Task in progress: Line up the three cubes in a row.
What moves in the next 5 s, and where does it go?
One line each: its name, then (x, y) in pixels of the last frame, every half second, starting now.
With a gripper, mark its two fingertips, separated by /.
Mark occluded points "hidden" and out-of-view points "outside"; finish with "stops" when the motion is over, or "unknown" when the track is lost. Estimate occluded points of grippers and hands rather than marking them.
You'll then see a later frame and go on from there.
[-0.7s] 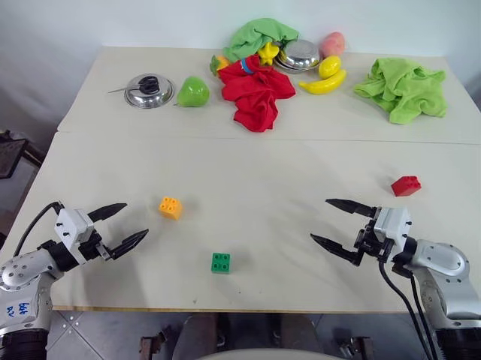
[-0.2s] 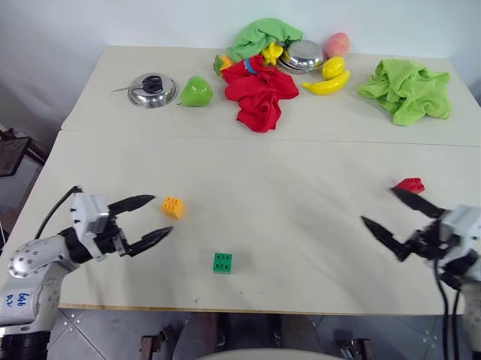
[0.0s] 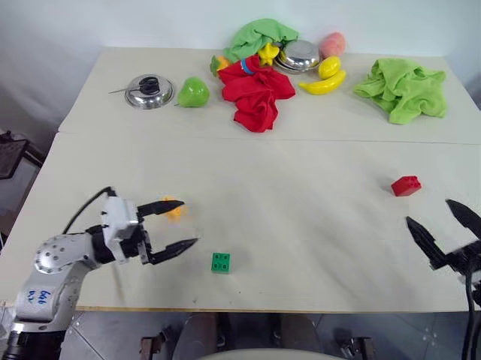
red toy brick: (406, 186) (406, 185) (407, 185) (391, 188) (364, 194) (336, 200) (331, 203) (334, 204) (336, 205) (339, 206) (341, 206)
green toy brick: (220, 263) (220, 263) (220, 263) (220, 263) (219, 264) (218, 264) (219, 264) (221, 263) (224, 256) (243, 228) (278, 199)
left gripper: (185, 202)/(198, 238) (200, 200)/(212, 237) (215, 197)/(225, 236) (212, 195)/(223, 233) (199, 193)/(212, 230) (187, 191)/(201, 227) (170, 202)/(184, 238) (199, 228)/(206, 269) (222, 242)/(224, 277) (243, 220)/(247, 238) (278, 191)/(281, 207)
right gripper: (446, 200)/(407, 217) (430, 191)/(401, 203) (414, 182)/(395, 188) (393, 179)/(383, 190) (363, 176)/(359, 198) (333, 174)/(334, 206) (337, 181)/(338, 220) (341, 204)/(341, 246) (353, 224)/(350, 268) (373, 231)/(363, 273) (378, 229)/(361, 269)

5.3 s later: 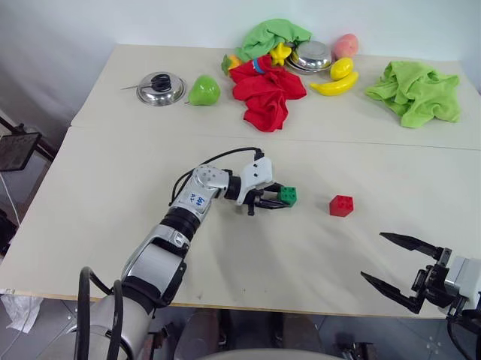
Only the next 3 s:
orange toy brick: hidden hidden (175, 204) (174, 204) (180, 202) (174, 208) (223, 193)
left gripper: (287, 189)/(291, 205) (277, 185)/(278, 214) (240, 174)/(243, 209) (123, 214)/(140, 243) (139, 202)/(155, 232) (167, 202)/(174, 224) (224, 185)/(227, 203)
right gripper: (380, 233)/(360, 272) (375, 235)/(357, 272) (366, 226)/(351, 264) (328, 211)/(319, 255) (335, 213)/(328, 256) (355, 231)/(346, 272) (368, 232)/(354, 271)

